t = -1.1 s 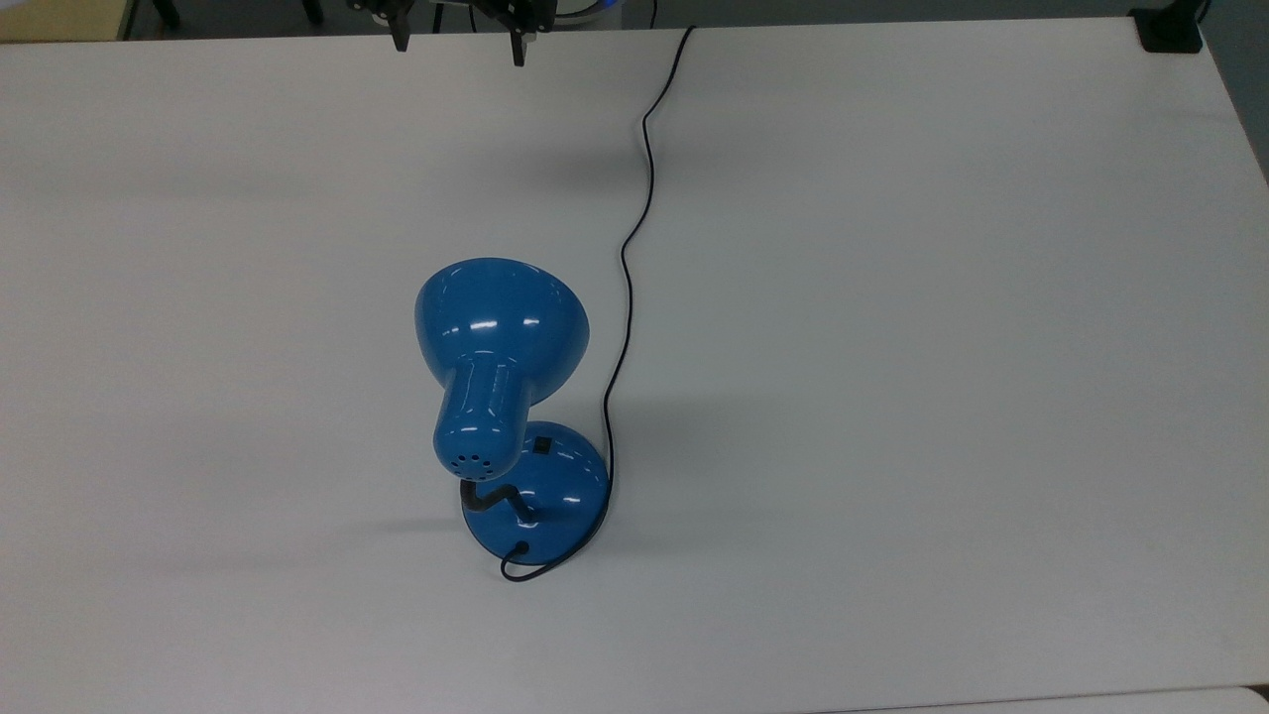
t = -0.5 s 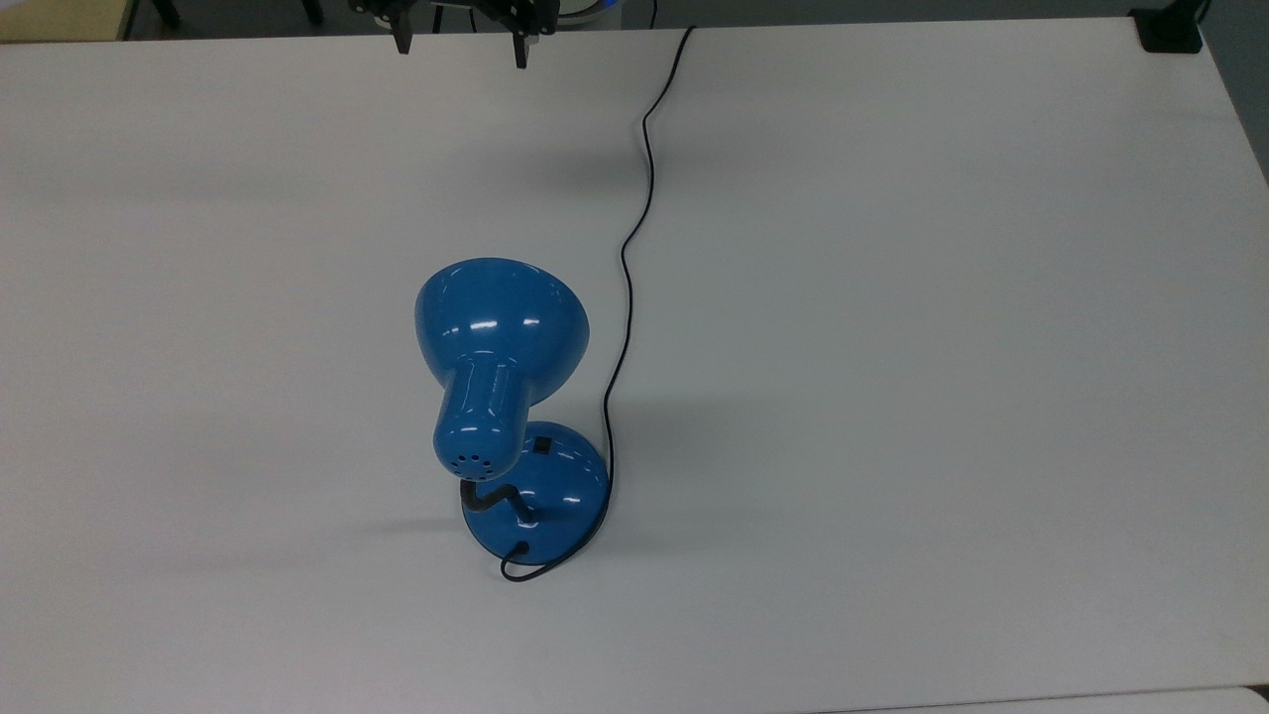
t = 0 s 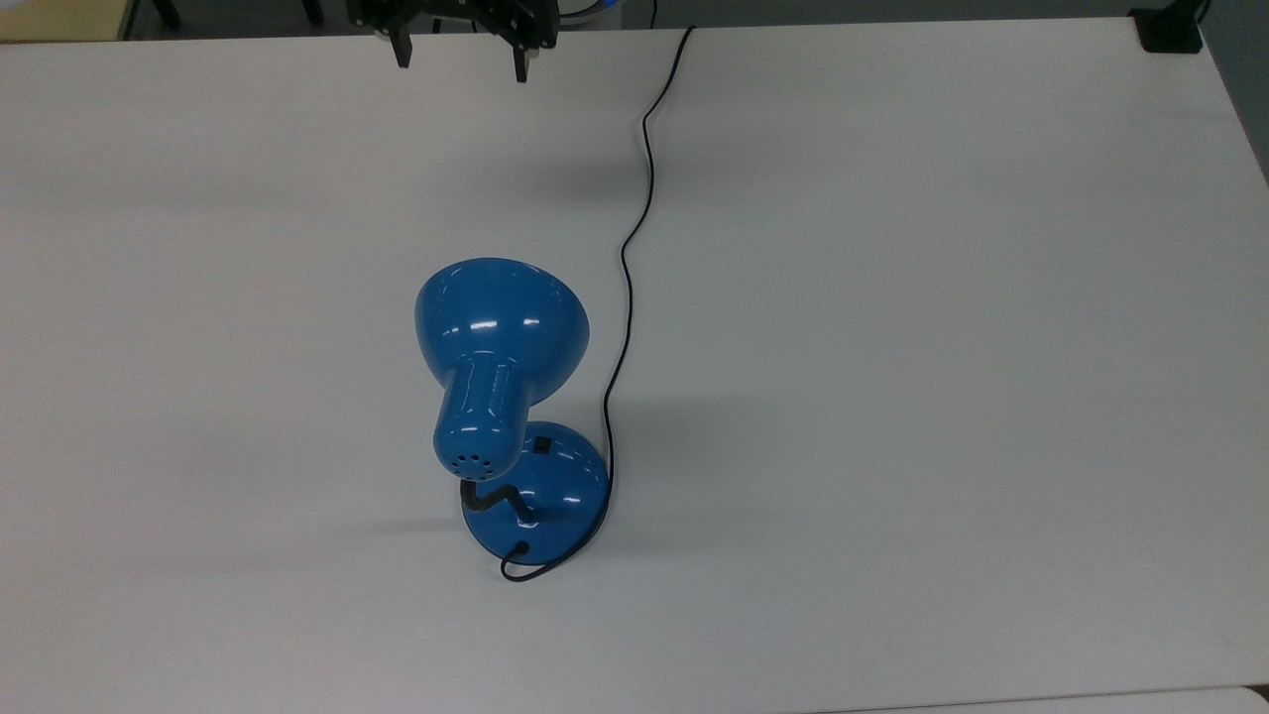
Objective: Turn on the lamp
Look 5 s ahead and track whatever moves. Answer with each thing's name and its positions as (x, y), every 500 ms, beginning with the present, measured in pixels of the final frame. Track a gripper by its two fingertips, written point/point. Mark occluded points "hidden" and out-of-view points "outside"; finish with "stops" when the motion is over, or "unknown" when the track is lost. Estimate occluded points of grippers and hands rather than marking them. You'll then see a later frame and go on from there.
robot gripper: (403, 65)/(521, 81) (488, 214)/(523, 218) (523, 364)/(532, 364) (540, 431)/(549, 431) (551, 457)/(559, 457) (547, 462)/(555, 462) (539, 460)/(547, 460) (534, 456)/(542, 456) (535, 457)/(545, 457) (535, 460)/(545, 460) (518, 405)/(528, 405)

